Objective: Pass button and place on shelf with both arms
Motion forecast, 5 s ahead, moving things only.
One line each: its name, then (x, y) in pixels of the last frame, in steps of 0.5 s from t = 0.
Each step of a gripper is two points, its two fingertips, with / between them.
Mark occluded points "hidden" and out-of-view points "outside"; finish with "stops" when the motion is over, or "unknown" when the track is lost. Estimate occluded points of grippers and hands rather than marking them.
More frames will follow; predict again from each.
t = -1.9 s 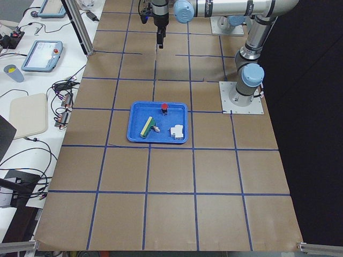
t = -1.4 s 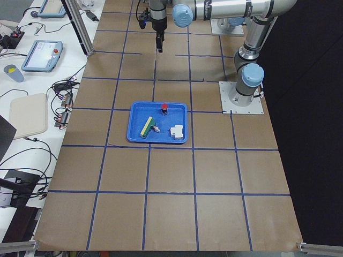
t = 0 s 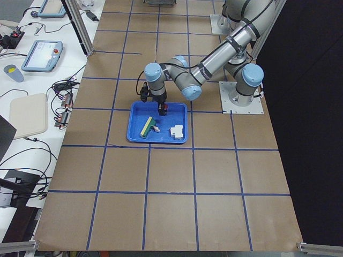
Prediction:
red push button: (165, 109) (163, 107) (162, 106) (157, 83) (152, 55) hidden hidden hidden hidden hidden hidden
black robot gripper: (162, 115)/(161, 110) (161, 113)/(160, 109) (160, 111)/(159, 107) (155, 88)/(153, 85) (149, 60)/(146, 58) (151, 37)/(148, 35) (154, 14)/(152, 14) (156, 7)/(154, 7) stops

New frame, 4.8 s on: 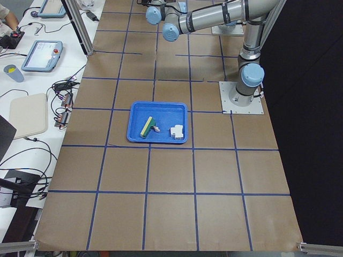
black robot gripper: (157, 6)/(154, 6) (157, 5)/(154, 5) (158, 5)/(154, 5) outside outside outside outside (152, 44)/(147, 40) (153, 47)/(148, 42) (154, 51)/(150, 46) (154, 54)/(151, 49)

